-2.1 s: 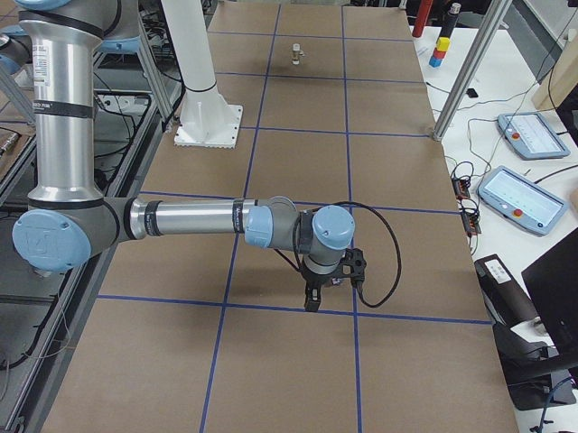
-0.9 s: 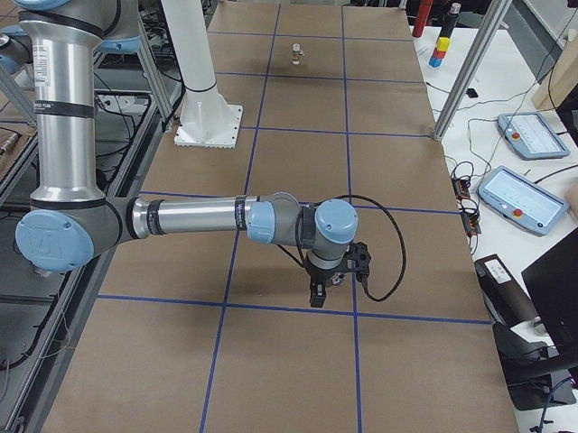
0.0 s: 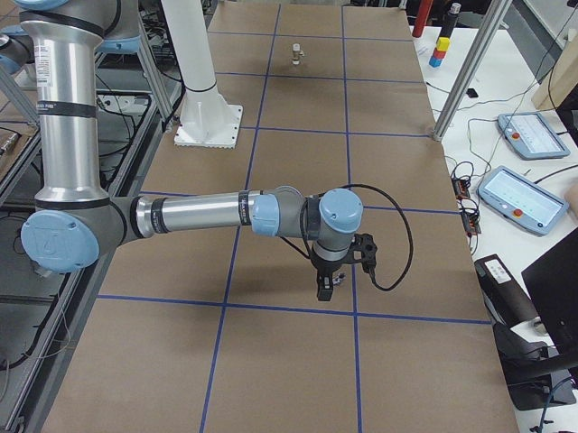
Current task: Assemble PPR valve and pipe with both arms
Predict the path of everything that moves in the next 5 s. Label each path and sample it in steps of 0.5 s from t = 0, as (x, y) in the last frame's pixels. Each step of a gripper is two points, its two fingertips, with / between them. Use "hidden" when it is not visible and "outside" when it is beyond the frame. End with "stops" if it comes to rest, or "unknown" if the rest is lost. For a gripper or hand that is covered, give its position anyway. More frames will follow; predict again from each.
robot's left gripper: outside/(323, 1) (311, 19)/(312, 28) (306, 33)/(308, 42) (303, 39)/(305, 48) (300, 41)/(302, 50) (298, 44)/(300, 54) (297, 46)/(298, 56) (295, 48)/(296, 57) (295, 50)/(295, 57) stops
robot's right gripper: (320, 264)/(321, 295) (320, 271)/(321, 302) (321, 274)/(322, 306) stops

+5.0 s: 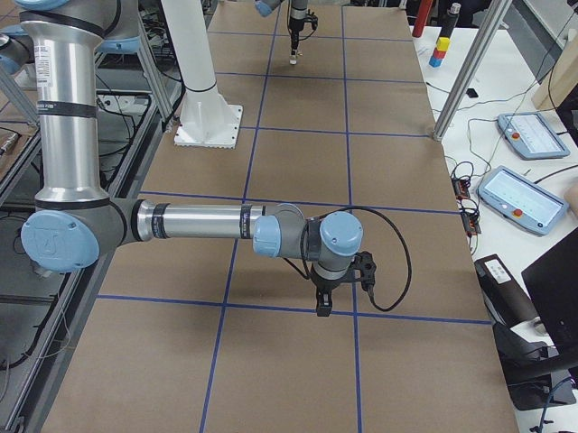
white PPR valve: (294, 54) (300, 57) (305, 60) (316, 82) (327, 107) (325, 115) (323, 118) (322, 120) stops
robot's left gripper: (292, 52)/(293, 57) (294, 50)/(294, 55) (303, 56)/(304, 63) (320, 83)/(321, 90) (325, 105)/(325, 113) (324, 112)/(324, 119) (323, 116)/(322, 123) (322, 117)/(320, 124) (320, 119)/(319, 126) stops

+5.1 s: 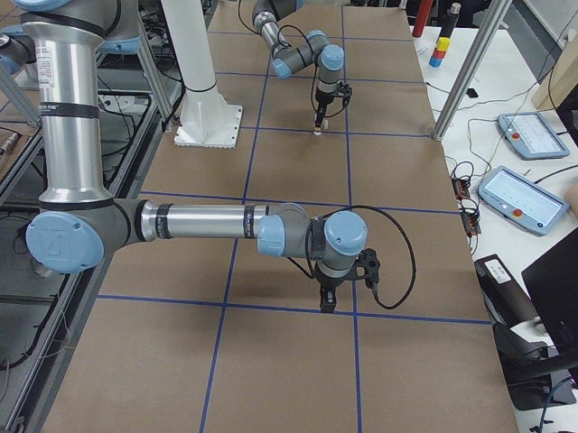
robot's left gripper: (322, 114)/(318, 128) (341, 82)/(340, 93) (345, 49)/(342, 57) (344, 39)/(340, 47) stops
robot's right gripper: (323, 273)/(324, 305) (324, 273)/(326, 305) (329, 268)/(332, 299) (342, 262)/(349, 291) (343, 251)/(353, 277) (337, 253)/(347, 279) (334, 259)/(344, 284) (332, 260)/(343, 285) (337, 262)/(348, 286) (336, 266)/(347, 289) (337, 270)/(345, 287)

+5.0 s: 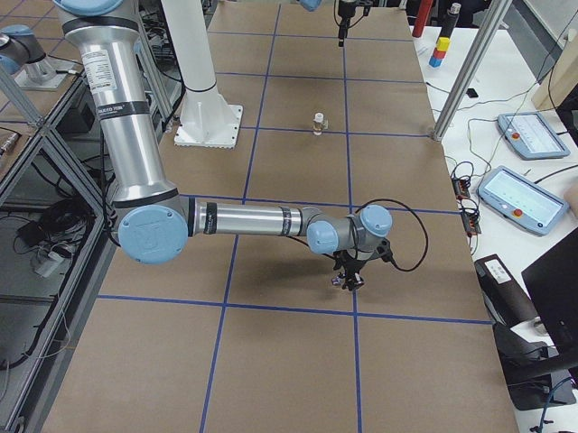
small metal pipe fitting: (338, 280) (338, 280) (338, 280) (343, 274) (359, 256) (375, 238) (379, 168) (361, 130) (339, 100) (331, 99) (327, 102)
robot's left gripper: (344, 40)/(340, 48) (344, 40)/(340, 48) (344, 40)/(340, 49) (344, 40)/(340, 48) (344, 40)/(340, 48) (344, 39)/(340, 47) (346, 32)/(341, 41) (346, 25)/(340, 35) stops
robot's right gripper: (337, 270)/(345, 288) (339, 272)/(344, 283) (337, 273)/(343, 284) (338, 274)/(342, 284) (347, 270)/(351, 277) (380, 227)/(384, 234) (384, 161)/(386, 167) (360, 110)/(359, 115) (341, 95)/(339, 100) (331, 96)/(330, 100) (328, 103)/(327, 107)

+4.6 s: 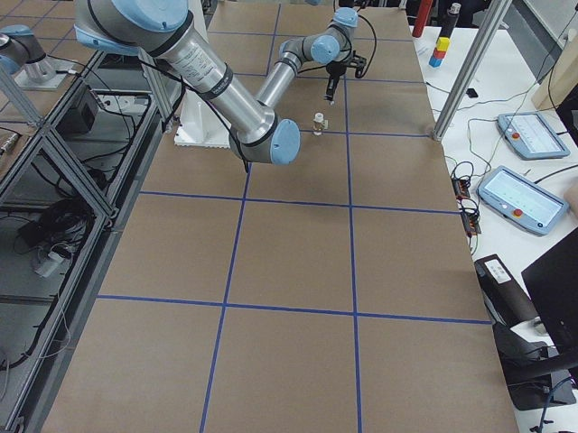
small metal pipe fitting: (330, 99) (326, 103) (323, 106) (320, 109) stops
robot's right gripper: (331, 96)/(330, 101) (328, 104)/(326, 108) (324, 107)/(323, 111) (322, 107)/(321, 111) (321, 108)/(320, 112) stops

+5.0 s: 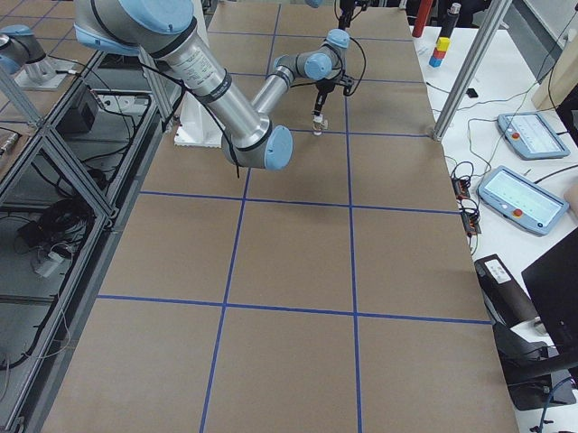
robot's left gripper: (347, 29)/(341, 38) (347, 29)/(341, 38) (347, 29)/(341, 38) (347, 29)/(341, 38) (346, 29)/(341, 39) (346, 29)/(341, 39) (350, 22)/(344, 31) outside/(342, 5) outside outside outside
robot's right gripper: (318, 112)/(317, 116) (319, 112)/(317, 116) (319, 112)/(317, 116) (319, 110)/(317, 118) (320, 107)/(318, 116) (329, 84)/(324, 100) (349, 108)/(348, 125) (359, 178)/(365, 199) (343, 224)/(349, 250) (331, 249)/(334, 277) (326, 265)/(326, 296)

